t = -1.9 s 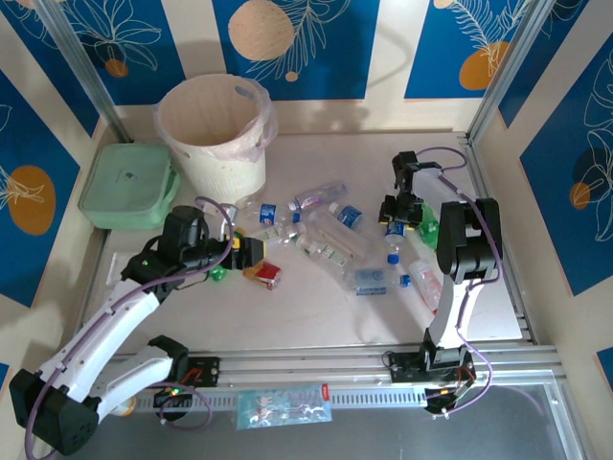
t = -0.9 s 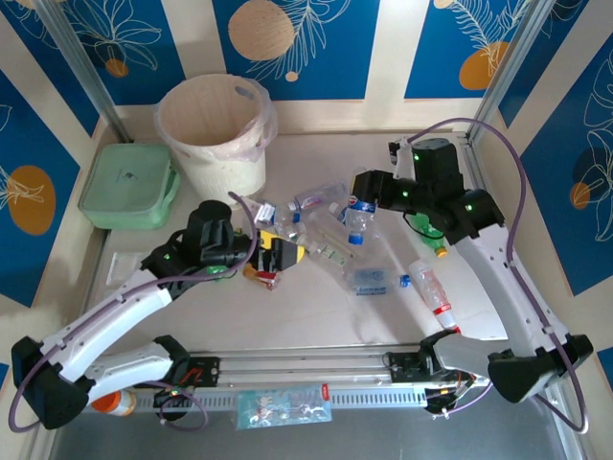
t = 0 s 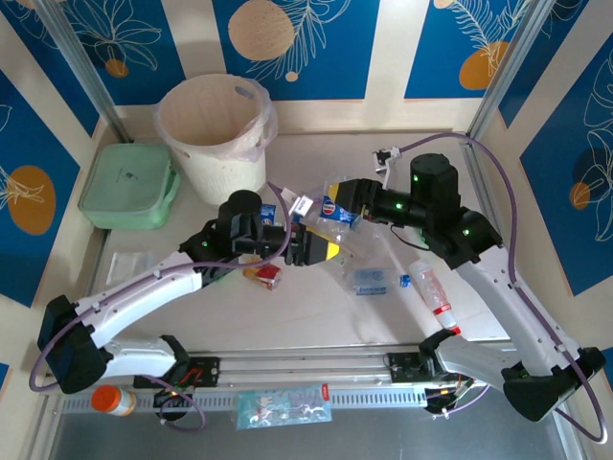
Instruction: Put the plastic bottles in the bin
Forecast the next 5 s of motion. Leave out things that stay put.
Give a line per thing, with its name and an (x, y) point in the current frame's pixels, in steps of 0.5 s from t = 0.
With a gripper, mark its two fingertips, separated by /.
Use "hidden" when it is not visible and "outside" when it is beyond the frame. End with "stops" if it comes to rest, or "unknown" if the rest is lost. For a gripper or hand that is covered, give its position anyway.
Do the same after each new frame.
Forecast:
clear Pepsi bottle with blue cap: (336, 213) (339, 213) (297, 161) (244, 96) hidden hidden hidden (223, 149) hidden (223, 149) (223, 149)
robot's left gripper: (332, 244)/(338, 249) (336, 246)/(339, 249) (313, 206)/(318, 209) (247, 112)/(256, 110) (226, 126)/(234, 120) (225, 136)/(235, 124) (222, 140)/(239, 118) (203, 112)/(222, 91) (215, 172)/(240, 163) (236, 241)/(258, 240) (246, 243)/(267, 245)
robot's right gripper: (331, 192)/(342, 197) (335, 189)/(347, 193) (359, 189)/(378, 191) (363, 199)/(383, 198) (363, 205)/(384, 206) (361, 207)/(382, 209) (362, 207)/(384, 208) (367, 210)/(390, 211) (370, 216)/(394, 219) (390, 218)/(414, 231) (406, 205)/(436, 210)

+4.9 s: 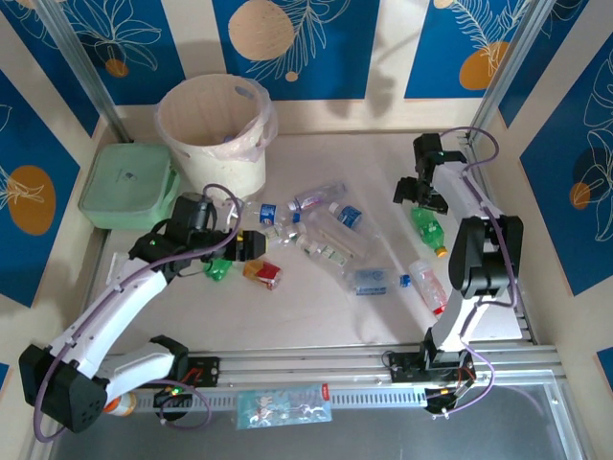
green bottle with yellow cap: (427, 227) (427, 227) (424, 218) (418, 204) (412, 190) (374, 195) (336, 199) (315, 203) (311, 191) (278, 146) (229, 101)
robot's left gripper: (245, 243)/(266, 244) (249, 244)/(271, 248) (250, 245)/(271, 248) (249, 244)/(271, 248) (249, 239)/(272, 243) (271, 222)/(292, 226) (303, 214)/(314, 218) (319, 207)/(320, 206) (322, 204)/(322, 204) (274, 134)/(284, 134) (215, 101)/(231, 96)
robot's right gripper: (405, 203)/(435, 209) (409, 223)/(439, 221) (423, 226)/(444, 222) (427, 221)/(443, 218) (406, 181)/(422, 180) (357, 182)/(371, 186) (315, 188)/(323, 194) (311, 191)/(316, 196) (319, 188)/(329, 198) (359, 180)/(373, 186) (359, 200)/(375, 206)

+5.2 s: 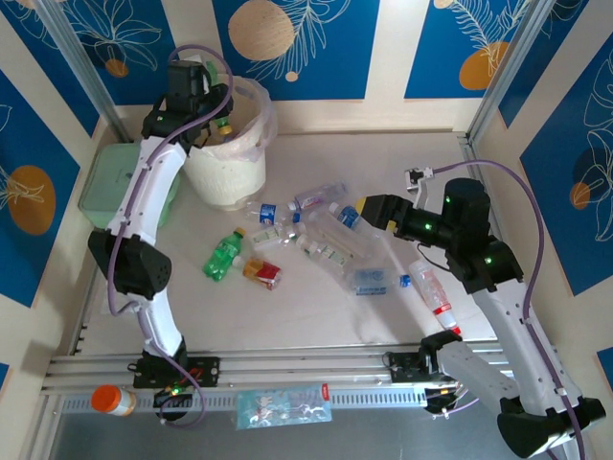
green bottle with yellow cap: (216, 96) (219, 117) hidden hidden hidden hidden hidden hidden hidden hidden hidden
bottle with red and gold label: (259, 271) (259, 271) (259, 271) (259, 271) (259, 271) (259, 271) (259, 270) (257, 273) (258, 274) (262, 253) (275, 262)
robot's left gripper: (206, 100)/(222, 95) (210, 124)/(227, 119) (204, 128)/(234, 118) (184, 124)/(214, 110) (197, 224)/(224, 213) (226, 283)/(246, 260) (240, 285)/(258, 261) (250, 283)/(264, 265) (253, 281)/(265, 266) (259, 252)/(274, 247) (277, 254)/(289, 262)
robot's right gripper: (358, 204)/(374, 211) (356, 206)/(372, 213) (356, 207)/(374, 214) (355, 213)/(373, 218) (348, 221)/(367, 225) (342, 224)/(363, 228) (344, 226)/(365, 230) (343, 230)/(365, 234) (344, 229)/(365, 233) (341, 227)/(361, 231) (314, 221)/(331, 221)

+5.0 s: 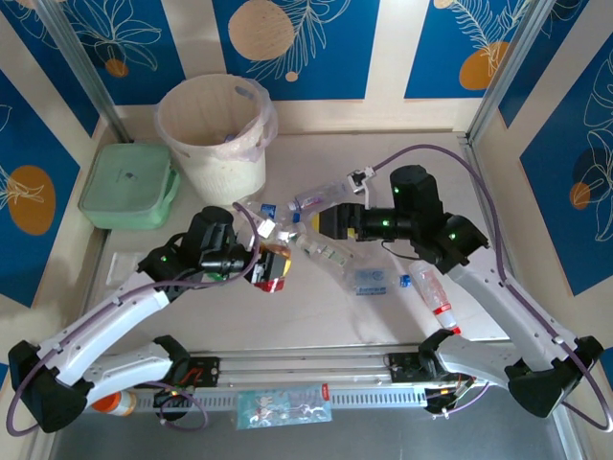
bottle with red and gold label: (275, 262) (260, 187) (232, 116) (222, 105) (227, 123) (233, 127) stops
robot's left gripper: (277, 254)/(288, 262) (266, 174)/(282, 185) (212, 98)/(231, 97) (210, 102)/(226, 96) (212, 121)/(234, 111) (212, 127)/(239, 113) (197, 109)/(227, 96) (203, 201)/(235, 199) (200, 253)/(231, 246) (208, 258)/(235, 250) (219, 265)/(240, 258)
robot's right gripper: (314, 221)/(331, 221) (321, 216)/(339, 216) (338, 217)/(359, 216) (353, 210)/(374, 211) (355, 208)/(376, 210) (359, 207)/(380, 209) (361, 210)/(382, 211) (353, 226)/(373, 228) (341, 229)/(361, 230) stops

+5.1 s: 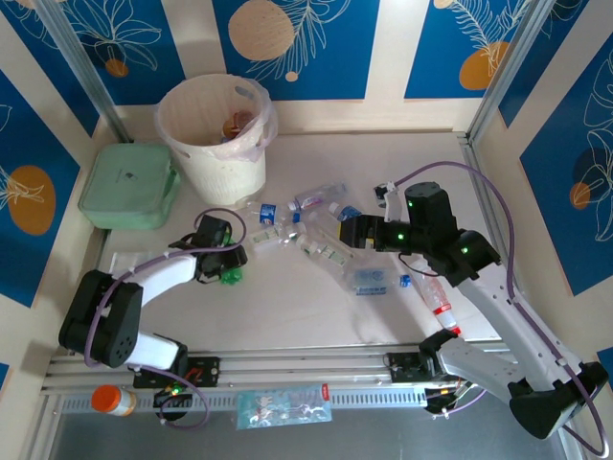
green bottle with yellow cap: (228, 256) (225, 252) (239, 235) (242, 187) (242, 131) (220, 104) (221, 108) (219, 127) (215, 134) hidden hidden
robot's left gripper: (221, 265)/(239, 258) (220, 261)/(236, 255) (233, 244)/(247, 240) (252, 210)/(266, 213) (236, 139)/(254, 139) (207, 99)/(224, 93) (217, 117)/(232, 110) (215, 129)/(237, 116) (202, 108)/(226, 94) (209, 144)/(233, 136) (232, 220)/(253, 218)
robot's right gripper: (339, 230)/(360, 231) (339, 230)/(360, 231) (334, 232)/(355, 232) (327, 226)/(350, 224) (318, 186)/(343, 181) (309, 163)/(334, 157) (324, 186)/(349, 181) (338, 190)/(364, 184) (347, 198)/(373, 193) (349, 221)/(375, 220) (396, 255)/(415, 272)

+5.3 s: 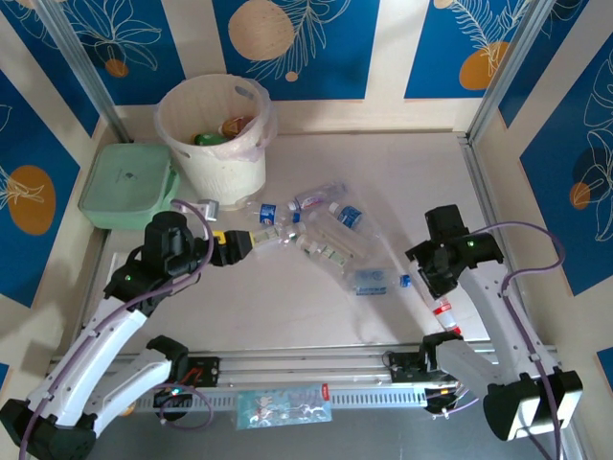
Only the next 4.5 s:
clear bottle with red cap: (433, 294) (433, 294) (433, 294) (441, 290) (449, 282) (452, 247) (405, 222) (345, 201) (323, 195) (315, 195)
robot's left gripper: (230, 235)/(251, 236) (230, 237)/(253, 240) (236, 241)/(259, 246) (239, 244)/(262, 250) (238, 245)/(261, 250) (236, 243)/(260, 249) (255, 241)/(278, 247) (287, 234)/(307, 246) (305, 231)/(322, 243) (313, 233)/(322, 241)
robot's right gripper: (416, 262)/(432, 286) (425, 259)/(445, 284) (428, 263)/(429, 297) (434, 265)/(427, 295) (441, 275)/(437, 291) (447, 240)/(446, 256) (378, 191)/(388, 202) (326, 200)/(337, 205) (304, 204)/(313, 207) (301, 202)/(309, 206)

